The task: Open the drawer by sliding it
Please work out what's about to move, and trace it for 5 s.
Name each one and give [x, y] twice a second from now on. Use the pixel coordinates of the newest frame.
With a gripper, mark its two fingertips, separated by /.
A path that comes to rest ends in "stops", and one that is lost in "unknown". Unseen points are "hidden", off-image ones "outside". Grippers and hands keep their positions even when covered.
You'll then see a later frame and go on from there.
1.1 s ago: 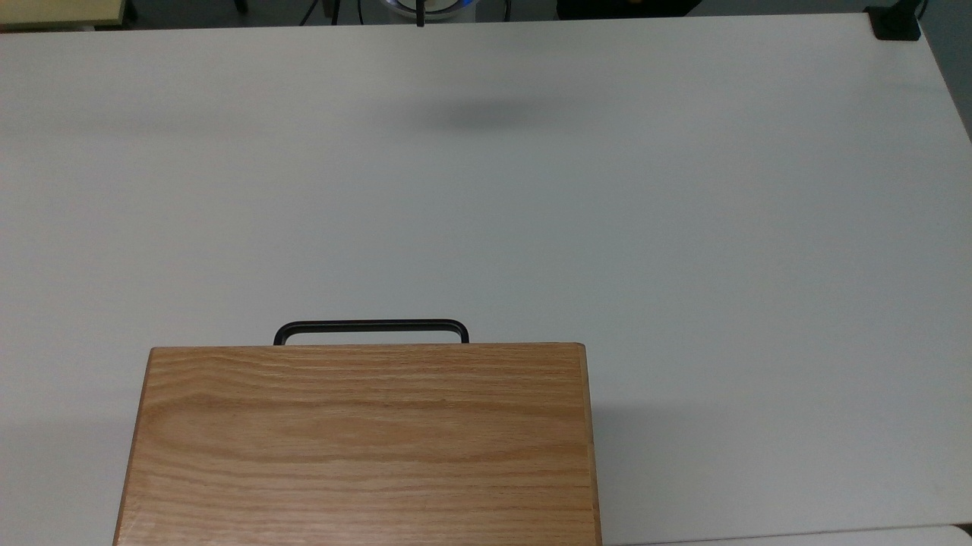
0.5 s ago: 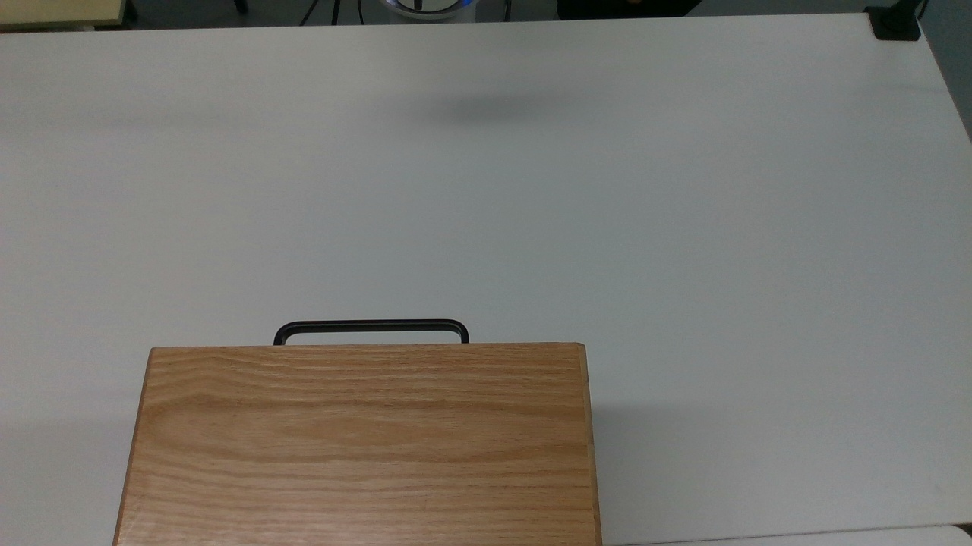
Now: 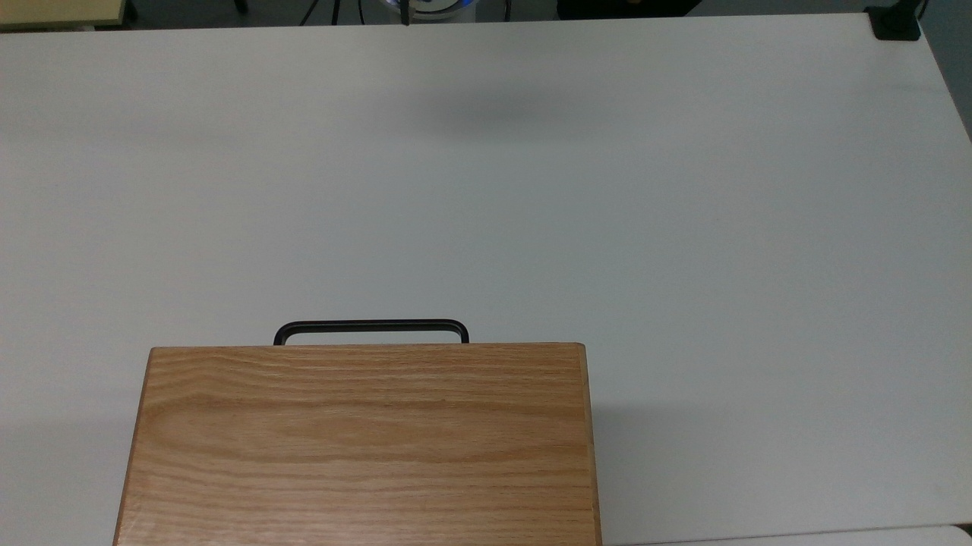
wooden drawer with black handle: [369, 472] [369, 472] [369, 472] [369, 472] [369, 472] [369, 472] [369, 470] [370, 467] [373, 428] [378, 355] [381, 309]
gripper: outside/[404, 23] [352, 27]/[408, 70] [371, 113]/[385, 160] [373, 211]/[363, 247] [374, 284]/[357, 310] [375, 318]/[366, 331] [376, 328]/[368, 340] [375, 333]/[371, 339] [377, 299]/[373, 304] [382, 234]/[379, 238] [386, 197]/[382, 200]

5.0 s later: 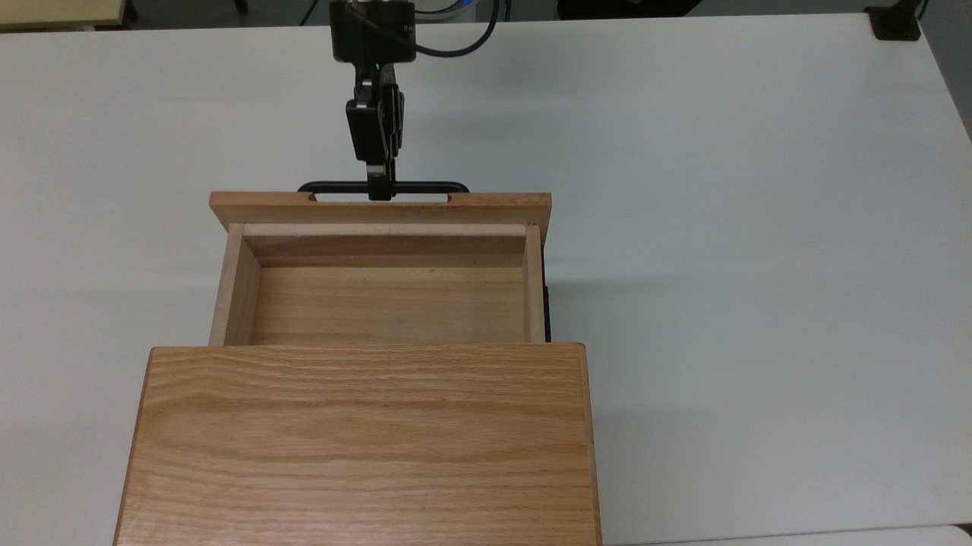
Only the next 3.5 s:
wooden drawer with black handle: [381, 309] [382, 293] [382, 276] [380, 267] stops
gripper: [386, 198]/[382, 201] [386, 187]/[383, 190] [387, 172]/[383, 176] [381, 127]/[360, 158] [375, 69]/[357, 109] outside/[410, 36] outside/[459, 3] outside/[451, 10]

